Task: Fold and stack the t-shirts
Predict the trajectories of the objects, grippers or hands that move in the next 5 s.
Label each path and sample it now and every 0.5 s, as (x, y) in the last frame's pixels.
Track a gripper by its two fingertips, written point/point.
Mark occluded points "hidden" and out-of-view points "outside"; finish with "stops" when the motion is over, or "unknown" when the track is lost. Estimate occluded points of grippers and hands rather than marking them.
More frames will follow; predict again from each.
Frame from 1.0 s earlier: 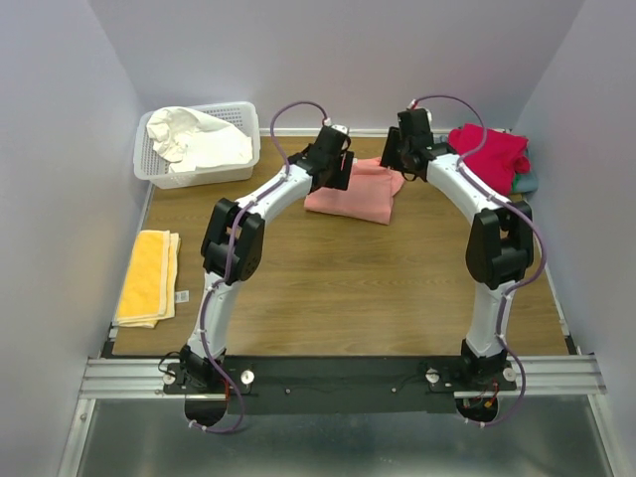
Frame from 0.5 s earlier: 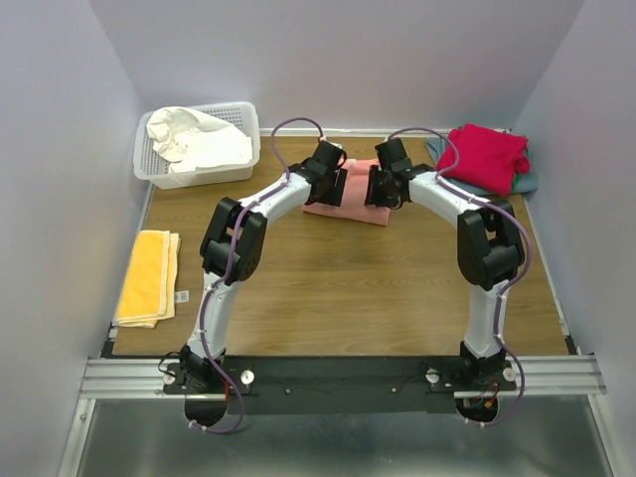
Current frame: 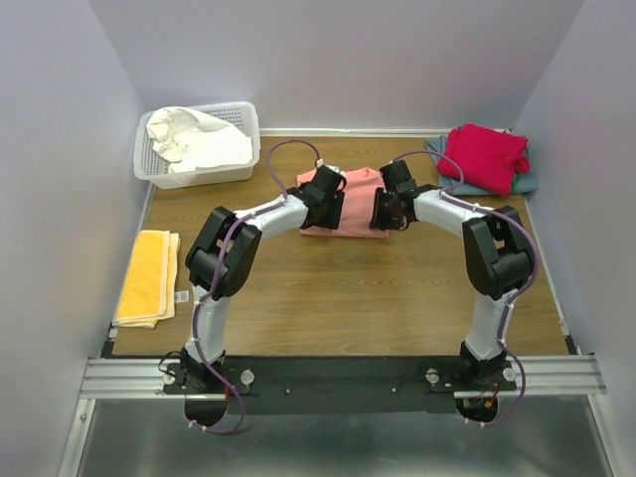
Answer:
folded pink t-shirt: (344, 203) (334, 238) (334, 238) (334, 238) (334, 238) (327, 237) (323, 236) (331, 228) (370, 173) (408, 147) (450, 133)
robot's left gripper: (308, 221)/(330, 226) (300, 249)/(321, 255) (294, 186)/(321, 189) (266, 186)/(291, 185) (259, 184)/(284, 183) (253, 181)/(279, 180) (251, 181)/(277, 180) (249, 181)/(274, 180) (249, 181)/(275, 180) (257, 183)/(281, 183) (259, 185)/(284, 185)
robot's right gripper: (372, 226)/(381, 228) (393, 254)/(400, 255) (379, 232)/(407, 236) (366, 244)/(390, 247) (362, 244)/(381, 248) (354, 239)/(366, 241) (355, 240)/(355, 240) (364, 224)/(364, 224) (399, 164)/(399, 164) (434, 137)/(434, 137) (483, 133)/(483, 133)

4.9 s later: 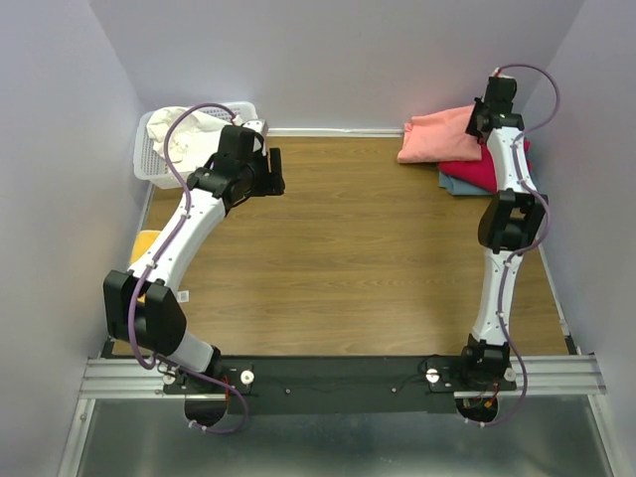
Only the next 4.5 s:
folded pink t-shirt: (443, 136) (477, 123) (490, 131) (492, 137) stops
robot's left gripper: (259, 185)/(283, 185) (260, 186)/(284, 186) (261, 186)/(285, 185) (261, 184)/(285, 184) (262, 185)/(286, 184) (263, 189)/(287, 188) (264, 186)/(288, 186) (270, 171)/(293, 172) (276, 164)/(300, 166) (286, 169)/(310, 171)
robot's right gripper: (473, 130)/(473, 130) (517, 111)/(517, 111) (531, 115)/(535, 117) (509, 117)/(528, 127) (452, 120)/(469, 129) (442, 134)/(457, 142) (444, 141)/(461, 148) (400, 159)/(420, 162) (375, 198)/(395, 199) (362, 205)/(382, 205)

